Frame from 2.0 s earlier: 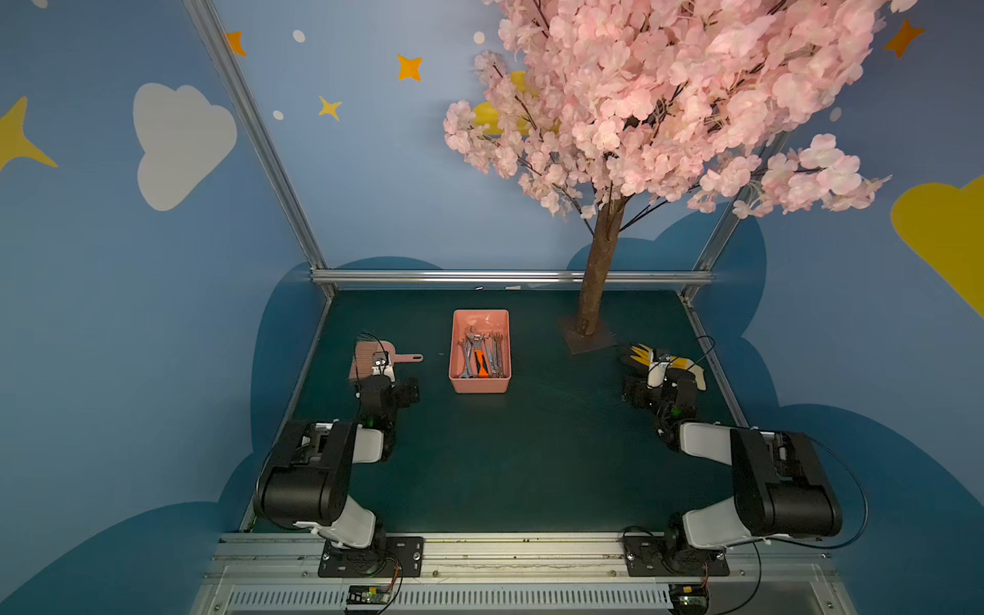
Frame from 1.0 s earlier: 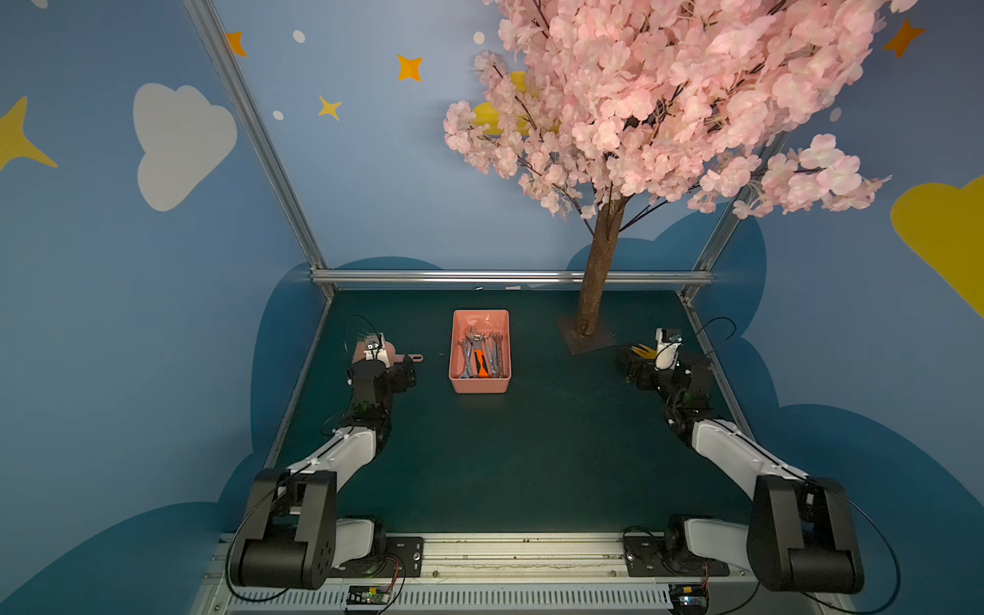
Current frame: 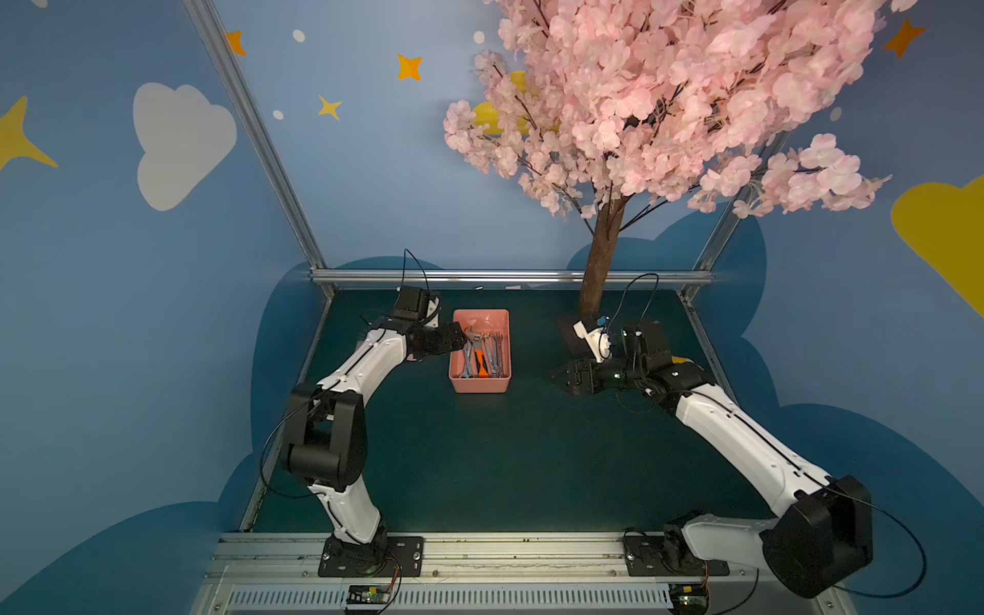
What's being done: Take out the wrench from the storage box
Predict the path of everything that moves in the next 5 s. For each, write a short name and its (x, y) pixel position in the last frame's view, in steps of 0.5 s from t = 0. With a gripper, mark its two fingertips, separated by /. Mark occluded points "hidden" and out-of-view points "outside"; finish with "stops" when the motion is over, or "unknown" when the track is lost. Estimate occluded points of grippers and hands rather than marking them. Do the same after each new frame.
pink storage box: (480, 351) (480, 351) (480, 351) (489, 363) (507, 385) (524, 397) stops
orange-handled adjustable wrench: (480, 357) (480, 357) (480, 357) (486, 369) (504, 393) (521, 404) stops
large silver wrench: (469, 355) (469, 355) (469, 355) (475, 369) (492, 391) (507, 401) stops
small silver wrench: (464, 358) (464, 358) (464, 358) (472, 372) (487, 394) (503, 404) stops
left gripper: (466, 344)/(460, 334) (460, 349)/(446, 349) (457, 352)/(449, 352) (464, 367)/(458, 367) (479, 388)/(473, 388) (497, 400)/(490, 400) (500, 400)/(487, 400) (506, 391)/(490, 390) (528, 399)/(512, 397) stops
right gripper: (557, 384)/(555, 369) (553, 386)/(553, 371) (552, 386)/(552, 371) (550, 386)/(550, 371) (549, 386)/(549, 371) (555, 386)/(555, 370) (558, 384)/(558, 369) (561, 386)/(561, 371) (578, 389)/(578, 373) stops

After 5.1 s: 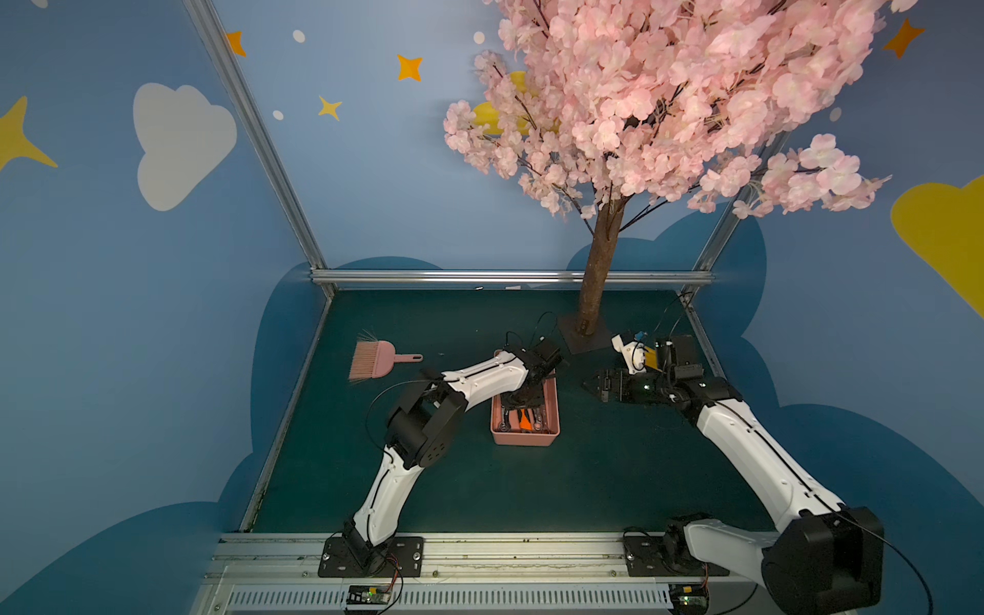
orange-handled adjustable wrench: (521, 406) (520, 406) (519, 403) (518, 400) (502, 401) (475, 402) (463, 399) (467, 402) stops
left gripper: (527, 406)/(514, 404) (524, 406)/(517, 406) (523, 403)/(516, 403) (523, 400)/(515, 400) (506, 401)/(499, 401) (479, 403)/(471, 403) (467, 401)/(460, 401) (473, 403)/(463, 403) (477, 406)/(466, 406) (493, 389)/(479, 388) (526, 400)/(514, 397)

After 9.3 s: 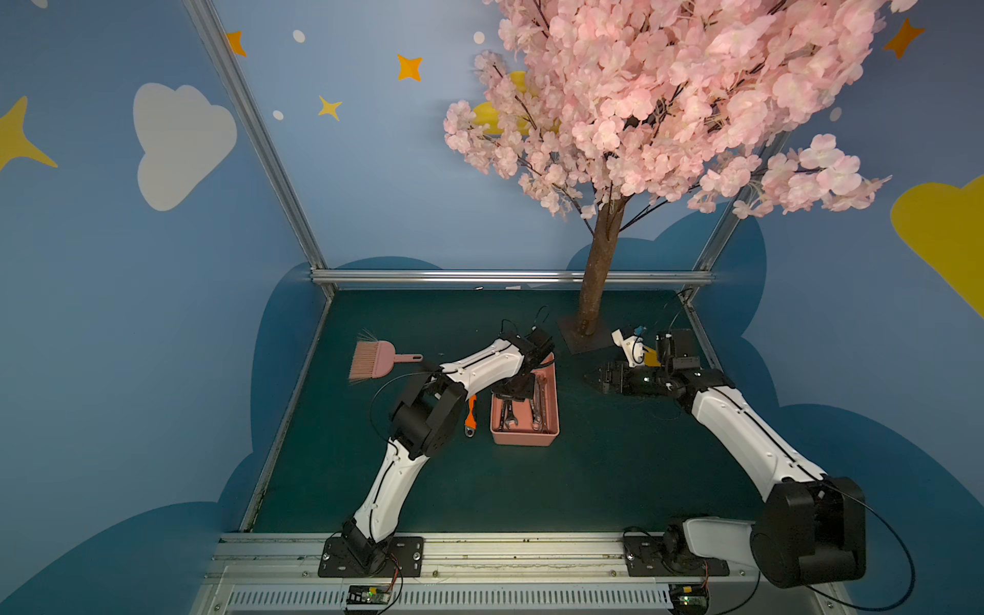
left gripper: (515, 398)/(506, 397) (518, 398)/(509, 397) (520, 398)/(512, 397) (519, 398)/(512, 397) (515, 394)/(507, 392) (521, 383)/(514, 381) (509, 372)/(501, 371) (475, 380)/(467, 378) (521, 392)/(509, 391) stops

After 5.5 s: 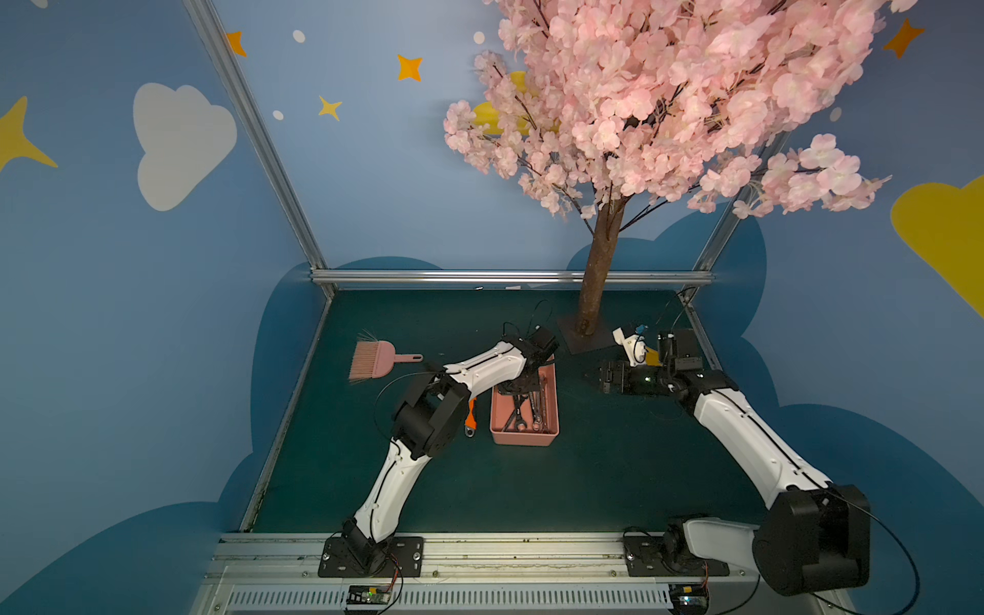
large silver wrench: (517, 403) (515, 403) (515, 395) (515, 381) (476, 389) (455, 397) (452, 404) stops
left gripper: (520, 395)/(510, 394) (520, 395)/(512, 394) (520, 389)/(512, 387) (520, 373)/(512, 371) (482, 376)/(474, 376) (460, 384)/(452, 384) (457, 390)/(447, 390) (482, 391)/(471, 390) (518, 391)/(506, 388) (523, 409)/(510, 405) (521, 412)/(509, 407)
right gripper: (586, 383)/(586, 369) (586, 383)/(586, 369) (586, 383)/(586, 369) (586, 383)/(586, 369) (586, 383)/(586, 369) (572, 382)/(572, 368) (563, 378)/(563, 364) (569, 376)/(570, 362) (581, 374)/(583, 360) (591, 375)/(592, 361) (592, 375)/(593, 361)

